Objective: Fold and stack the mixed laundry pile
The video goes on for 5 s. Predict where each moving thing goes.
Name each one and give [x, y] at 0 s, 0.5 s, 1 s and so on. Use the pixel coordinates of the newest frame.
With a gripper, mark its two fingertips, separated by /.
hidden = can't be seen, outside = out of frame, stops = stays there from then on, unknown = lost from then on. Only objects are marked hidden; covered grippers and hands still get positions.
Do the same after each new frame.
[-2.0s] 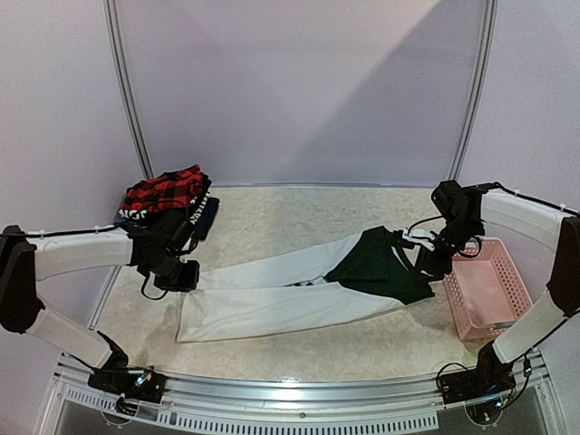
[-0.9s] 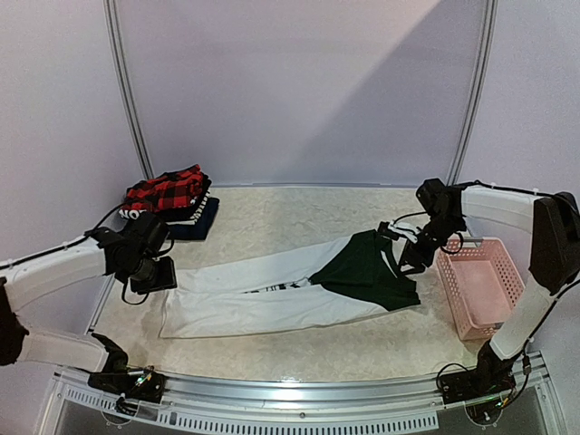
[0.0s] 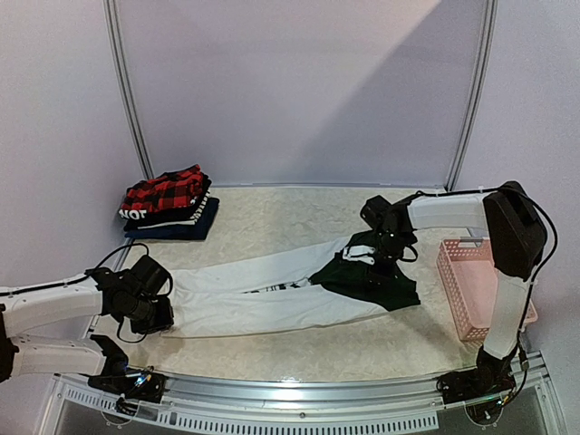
white and dark green shirt: [290, 292] [292, 290] [291, 290] [290, 288] [285, 279] [280, 269] [280, 266] [313, 284] [334, 293] [336, 287] [336, 284]
robot's left gripper: [166, 326]/[170, 325] [167, 321]/[173, 320] [171, 300]/[188, 301] [224, 291]/[236, 308] [234, 296]/[243, 315] [233, 309]/[243, 329] [247, 330]/[247, 331] [361, 349]/[362, 350] [343, 313]/[355, 342] [285, 256]/[309, 287] [296, 317]/[295, 352]
robot's right gripper: [368, 290]/[369, 280] [342, 228]/[343, 224] [332, 245]/[335, 230] [377, 285]/[382, 272] [371, 258]/[373, 253] [366, 222]/[373, 207] [385, 220]/[397, 207] [380, 231]/[391, 223] [364, 223]/[372, 215] [350, 210]/[356, 199] [387, 221]/[390, 196]

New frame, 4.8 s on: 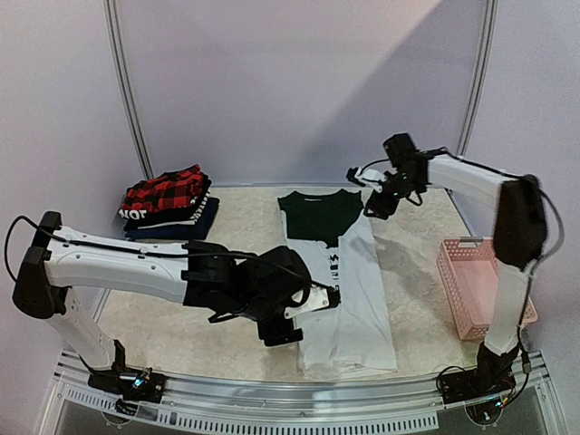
white and dark green shirt: [336, 284] [336, 284] [336, 284] [336, 281] [335, 268] [334, 255] [333, 247] [331, 242] stops
robot's left gripper: [295, 300]/[301, 335] [307, 346]/[296, 375] [310, 363]/[300, 381] [309, 370]/[306, 375] [306, 348]/[305, 349] [305, 289]/[305, 290] [299, 244]/[299, 244] [294, 237]/[294, 237] [279, 223]/[292, 238] [307, 265]/[312, 286] [311, 277]/[314, 295]
robot's right gripper: [365, 215]/[373, 197] [413, 335]/[403, 313] [406, 363]/[389, 343] [394, 367]/[382, 353] [386, 343]/[385, 341] [388, 279]/[387, 277] [371, 235]/[371, 233] [365, 235]/[365, 233] [364, 228]/[370, 217] [384, 270]/[382, 254] [377, 285]/[375, 270]

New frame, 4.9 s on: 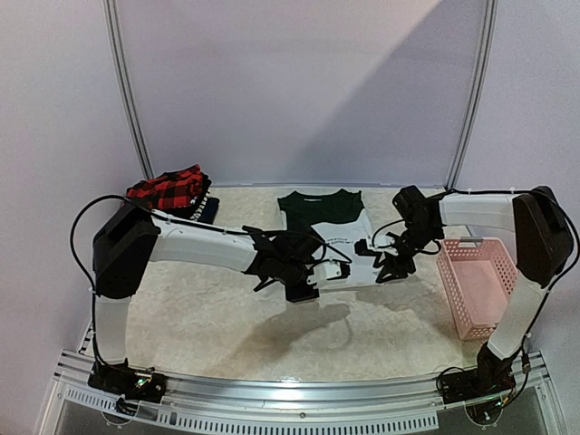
white and dark green shirt: [331, 241] [331, 241] [335, 248] [341, 256] [337, 249] stops
robot's left gripper: [313, 277]/[315, 296] [306, 281]/[307, 291] [299, 281]/[299, 282] [298, 262]/[299, 262] [298, 215]/[300, 216] [259, 219]/[279, 226] [266, 248]/[284, 236] [276, 258]/[291, 243] [288, 259]/[300, 245] [291, 258]/[302, 242] [290, 257]/[302, 240]
robot's right gripper: [378, 281]/[375, 267] [374, 285]/[372, 277] [375, 271]/[375, 270] [388, 258]/[388, 256] [367, 206]/[370, 202] [365, 222]/[372, 216] [336, 228]/[339, 225] [316, 261]/[318, 261] [314, 262]/[317, 262] [314, 262]/[317, 262] [311, 253]/[313, 254]

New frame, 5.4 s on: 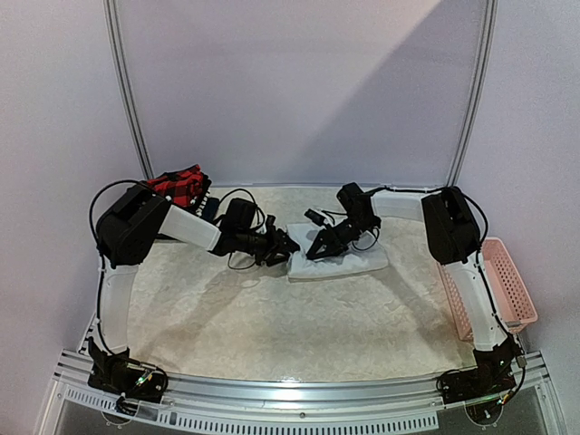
white and dark green shirt: [334, 250] [328, 248] [272, 236] [237, 217] [211, 196] [200, 175] [194, 160] [197, 158] [184, 166] [171, 174] [167, 179]
robot's left gripper: [291, 256]/[298, 247] [285, 253]/[286, 252] [235, 221]/[236, 222] [211, 183]/[212, 184] [194, 165]/[195, 165] [180, 141]/[181, 142] [171, 129]/[172, 129] [177, 126]/[177, 126] [142, 154]/[143, 153] [133, 173]/[134, 173] [132, 163]/[133, 164]
robot's right gripper: [310, 256]/[313, 257] [386, 209]/[389, 208] [389, 225]/[391, 224] [389, 232]/[391, 231] [389, 239]/[391, 237] [388, 243]/[390, 242] [386, 253]/[388, 252] [387, 255]/[389, 254] [387, 255]/[389, 254] [386, 257]/[388, 256] [386, 260]/[388, 259]

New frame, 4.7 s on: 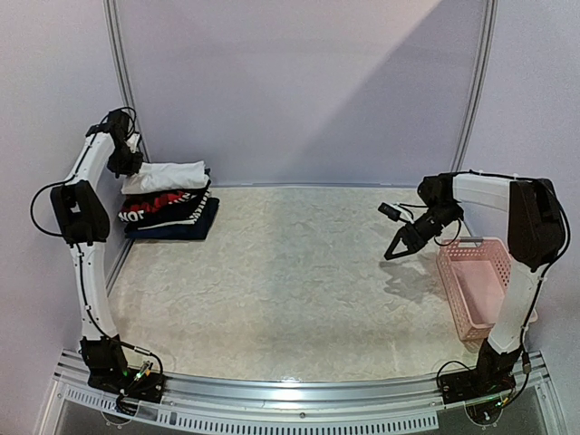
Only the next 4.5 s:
white and dark green shirt: [166, 177] [168, 180] [169, 181] [169, 181] [169, 181] [164, 182] [159, 183] [156, 187] [158, 192] [158, 192]
robot's left gripper: [132, 173]/[133, 173] [122, 164]/[137, 168] [151, 135]/[173, 142] [155, 183]/[171, 195] [153, 185]/[160, 191] [151, 192]/[151, 193] [141, 192]/[141, 193] [128, 177]/[136, 191] [165, 145]/[193, 168] [190, 197]/[221, 205]
robot's right gripper: [386, 258]/[388, 257] [386, 261]/[388, 260] [386, 262]/[388, 262] [386, 263]/[388, 262] [386, 265]/[387, 265] [386, 266]/[387, 266] [385, 267]/[386, 267] [385, 265]/[387, 265] [395, 220]/[404, 209] [421, 196]/[447, 190]

